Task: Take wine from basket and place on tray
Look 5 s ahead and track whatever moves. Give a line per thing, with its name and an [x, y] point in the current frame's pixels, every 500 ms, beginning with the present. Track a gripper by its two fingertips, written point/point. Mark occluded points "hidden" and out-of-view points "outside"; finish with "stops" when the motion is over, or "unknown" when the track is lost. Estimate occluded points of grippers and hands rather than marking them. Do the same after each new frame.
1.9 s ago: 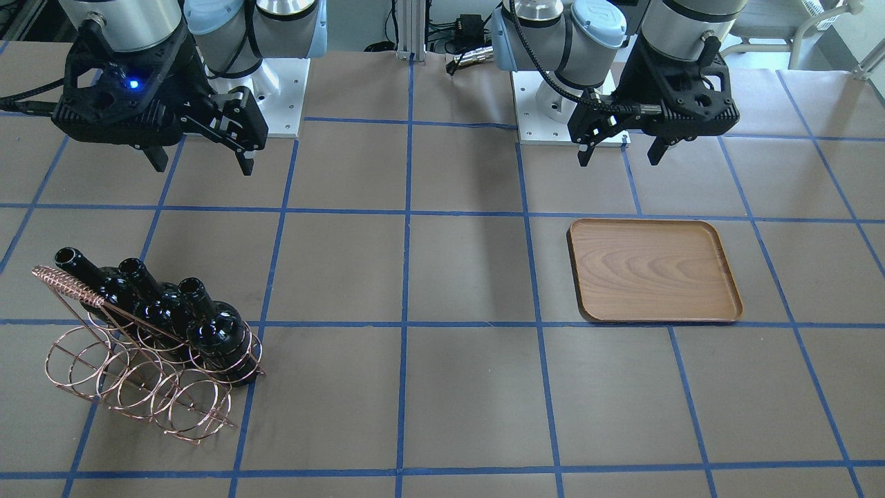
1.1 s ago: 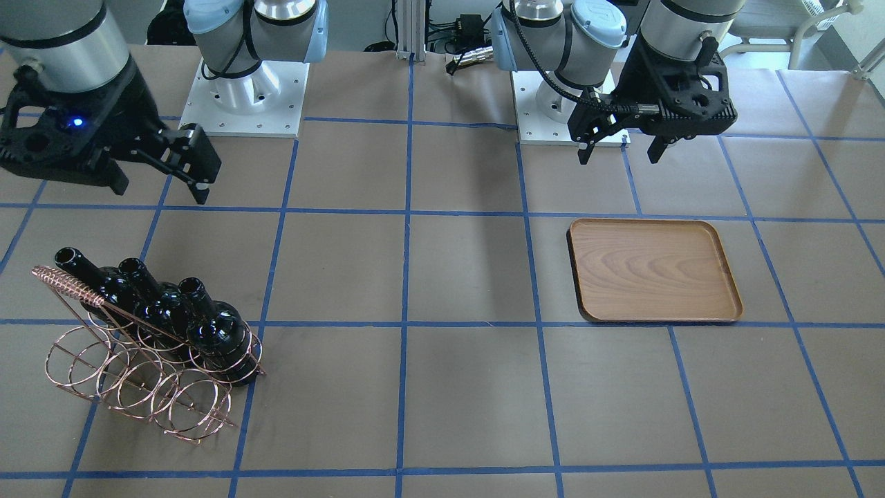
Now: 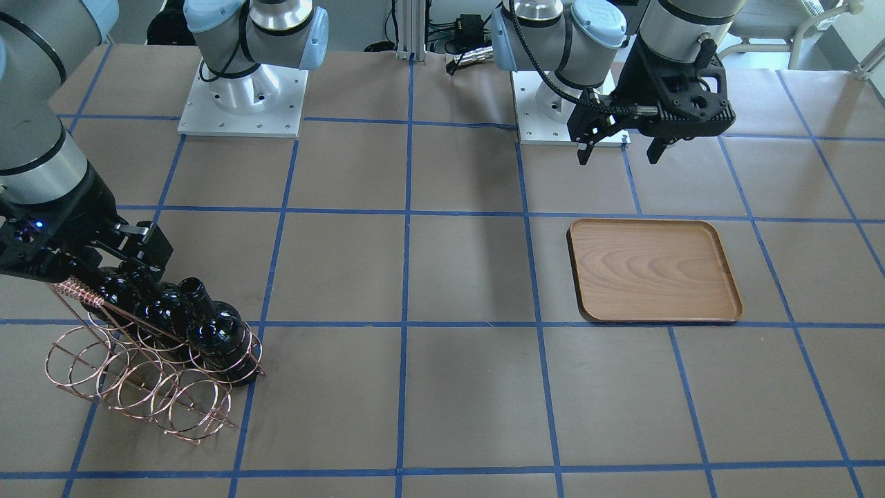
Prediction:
dark wine bottle: [163, 310] [163, 310] [160, 308] [152, 303] [164, 285] [207, 245] [250, 206] [331, 212] [404, 224] [435, 233] [443, 235]
robot's left gripper: [647, 160]/[583, 161] [646, 161]/[583, 162] [647, 161]/[583, 162] [648, 162]/[584, 163] [648, 162]/[585, 163] [652, 160]/[589, 162] [667, 156]/[603, 161] [711, 156]/[649, 167] [722, 160]/[661, 173] stops
robot's right gripper: [157, 275]/[98, 265] [159, 281]/[105, 271] [157, 289]/[123, 283] [143, 289]/[119, 285] [108, 250]/[82, 246] [130, 168]/[101, 163] [237, 146]/[211, 140] [344, 159]/[321, 153] [413, 180]/[391, 174] [444, 189]/[423, 184] [451, 191]/[430, 186]

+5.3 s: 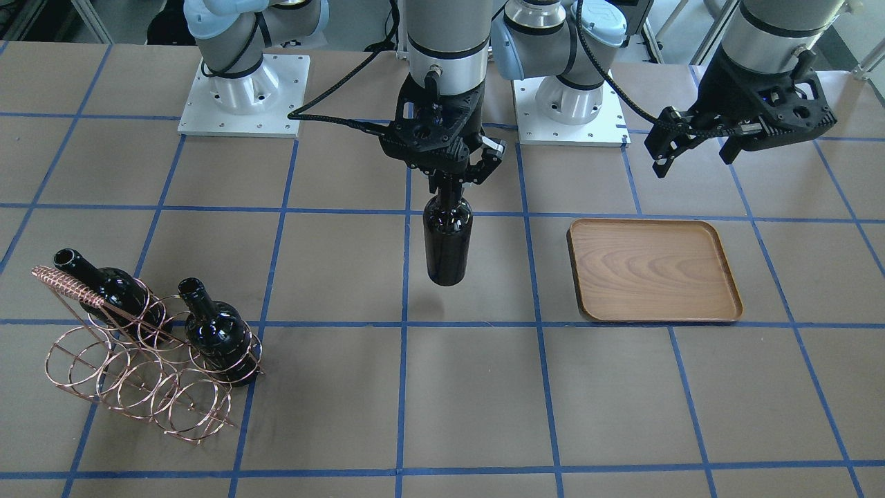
dark wine bottle: [447, 237] [451, 244] [455, 252] [459, 260] stops
robot's left gripper: [720, 161]/[659, 174] [721, 162]/[660, 174] [720, 161]/[660, 174] [720, 161]/[659, 174] [719, 162]/[659, 174] [717, 168]/[657, 180] [717, 170]/[656, 182] [703, 172]/[641, 182] [645, 182]/[580, 184] [564, 194]/[499, 185] [511, 221]/[449, 208]
robot's right gripper: [455, 195]/[433, 190] [467, 206]/[446, 200] [470, 219]/[450, 213] [474, 225]/[455, 219] [473, 226]/[454, 219] [472, 226]/[452, 218] [484, 228]/[437, 211] [452, 223]/[392, 207] [357, 213]/[288, 202] [273, 212]/[199, 202] [258, 208]/[183, 197]

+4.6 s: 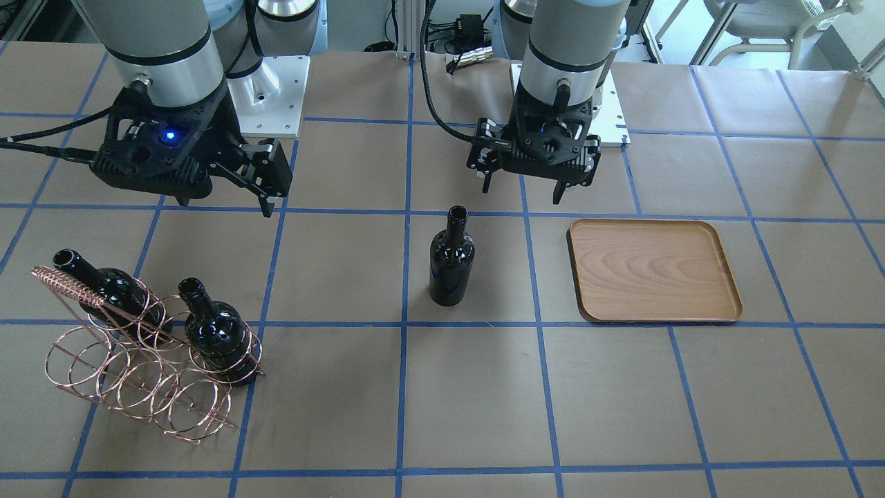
dark wine bottle: [452, 261] [452, 261] [452, 261] [452, 261] [451, 261] [450, 261] [514, 267] [577, 272] [636, 273] [678, 258] [682, 256]
robot's left gripper: [555, 198]/[491, 188] [504, 224]/[443, 212] [490, 241]/[432, 228] [486, 240]/[439, 230] [476, 238]/[448, 231] [470, 237]/[447, 232] [469, 235]/[449, 231] [559, 244]/[536, 240] [684, 241]/[661, 237] [726, 231]/[706, 228] [728, 233]/[709, 230]

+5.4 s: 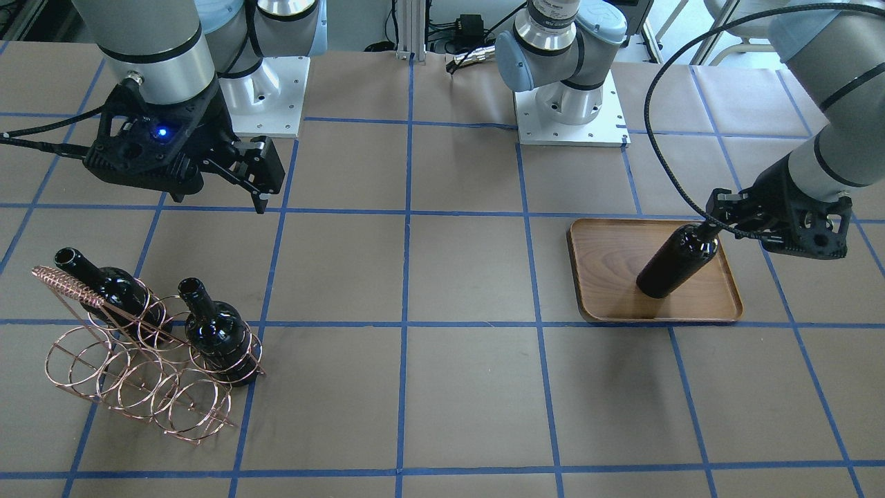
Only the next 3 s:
robot's left gripper: [732, 233]/[707, 230] [746, 220]/[696, 216] [745, 192]/[681, 195] [695, 176]/[626, 180] [660, 175]/[592, 175] [655, 164]/[588, 163] [652, 160]/[585, 159]

